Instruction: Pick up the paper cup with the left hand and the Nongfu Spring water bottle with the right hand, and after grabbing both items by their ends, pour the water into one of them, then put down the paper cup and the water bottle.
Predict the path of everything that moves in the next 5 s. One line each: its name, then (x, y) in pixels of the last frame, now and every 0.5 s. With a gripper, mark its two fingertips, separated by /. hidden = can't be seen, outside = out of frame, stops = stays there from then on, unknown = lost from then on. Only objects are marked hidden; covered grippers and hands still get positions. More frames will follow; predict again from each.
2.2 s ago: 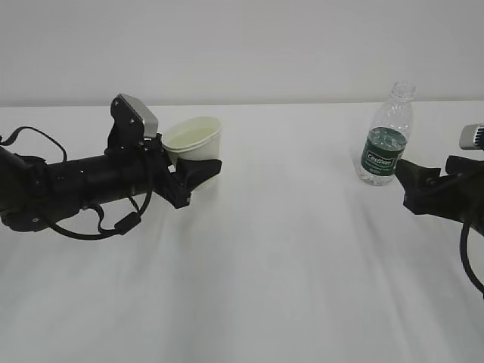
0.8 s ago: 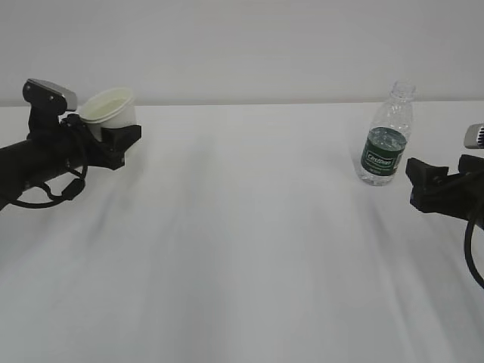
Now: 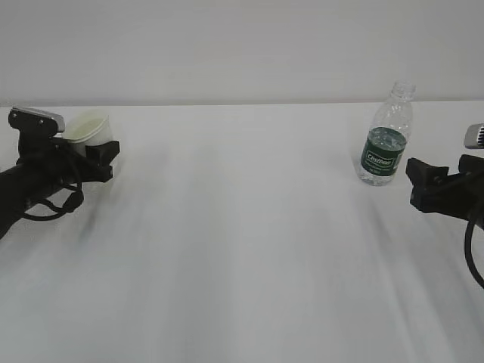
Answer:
white paper cup: (92, 142) (95, 155) (98, 157) stops
robot's left gripper: (89, 143)/(109, 147) (90, 156)/(110, 160) (87, 157)/(116, 164) (83, 152)/(114, 160) (74, 153)/(106, 161) (72, 168)/(104, 176) (57, 159)/(91, 167) (42, 131)/(78, 140) (25, 94)/(65, 102) outside/(31, 70) outside
robot's right gripper: (411, 168)/(456, 163) (411, 171)/(456, 166) (410, 171)/(456, 166) (410, 172)/(456, 167) (410, 172)/(455, 167) (410, 172)/(455, 167) (411, 172)/(456, 166) (430, 153)/(478, 147) (442, 136)/outside (455, 110)/outside (473, 89)/outside

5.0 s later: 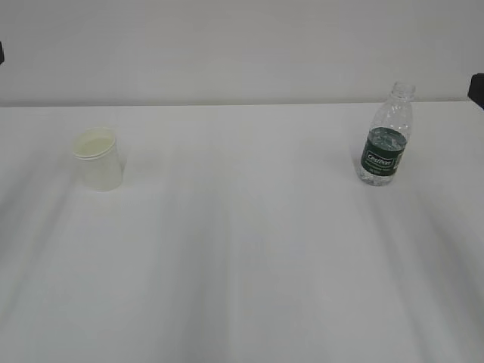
robot's right gripper: (474, 89)/outside outside outside outside outside outside stops

